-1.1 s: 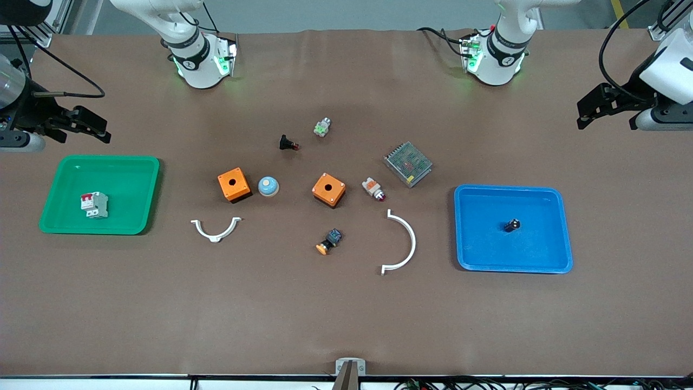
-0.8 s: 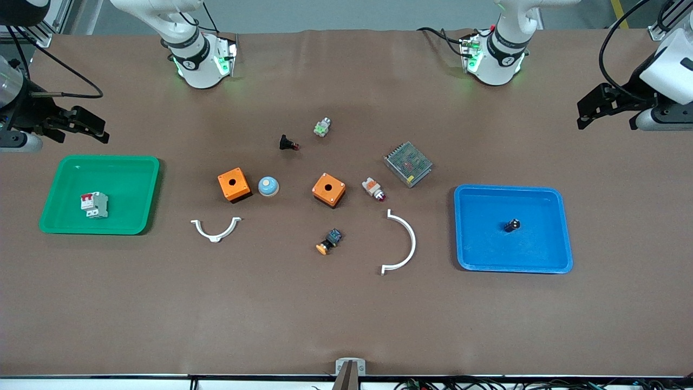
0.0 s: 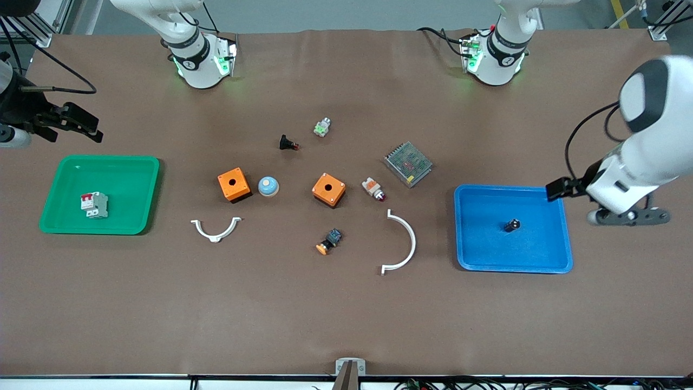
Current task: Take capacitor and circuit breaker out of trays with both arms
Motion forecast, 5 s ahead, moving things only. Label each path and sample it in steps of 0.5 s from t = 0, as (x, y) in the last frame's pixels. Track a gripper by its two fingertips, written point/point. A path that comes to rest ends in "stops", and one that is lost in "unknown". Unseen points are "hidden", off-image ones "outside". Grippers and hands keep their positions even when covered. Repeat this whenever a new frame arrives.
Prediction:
small black capacitor: (512, 225) (512, 225) (512, 225) (498, 226) (483, 227) hidden hidden hidden hidden (388, 234) (388, 234)
robot's left gripper: (551, 197)/(590, 196) (516, 216)/(545, 216) (509, 225)/(528, 225) (507, 227)/(518, 227) (494, 230)/(505, 231) (420, 230)/(431, 230) (382, 235)/(392, 234) (381, 244)/(405, 240) (451, 258)/(486, 251) (556, 222)/(600, 220) (591, 171)/(638, 172)
robot's right gripper: (58, 138)/(100, 138) (51, 138)/(91, 141) (36, 149)/(73, 152) (52, 165)/(84, 163) (63, 175)/(92, 171) (70, 182)/(98, 178) (77, 193)/(105, 188) (74, 203)/(102, 197) (86, 204)/(99, 201) (78, 208)/(90, 204) (91, 190)/(105, 189)

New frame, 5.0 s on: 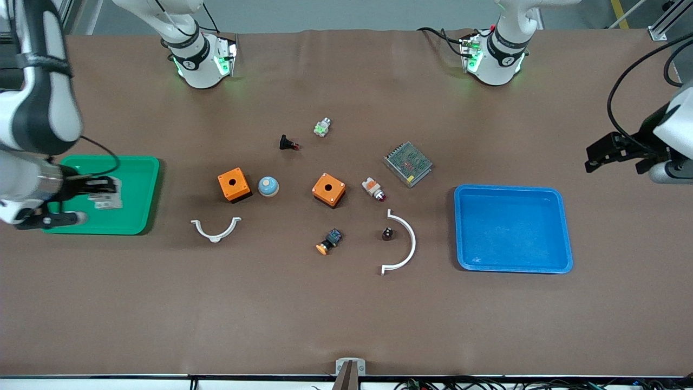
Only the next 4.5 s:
white and red circuit breaker: (105, 194) (205, 205) (246, 216) (266, 221) (270, 221) stops
robot's left gripper: (590, 169)/(636, 170) (583, 150)/(629, 151) (584, 137)/(631, 137) (576, 134)/(623, 134) stops
robot's right gripper: (98, 190)/(113, 189) (201, 199)/(215, 200) (249, 214)/(262, 215) (265, 219)/(277, 219) (267, 218)/(280, 218) (228, 193)/(260, 195) (129, 153)/(165, 156) (49, 139)/(92, 141) (19, 139)/(64, 142) (15, 141)/(61, 145)

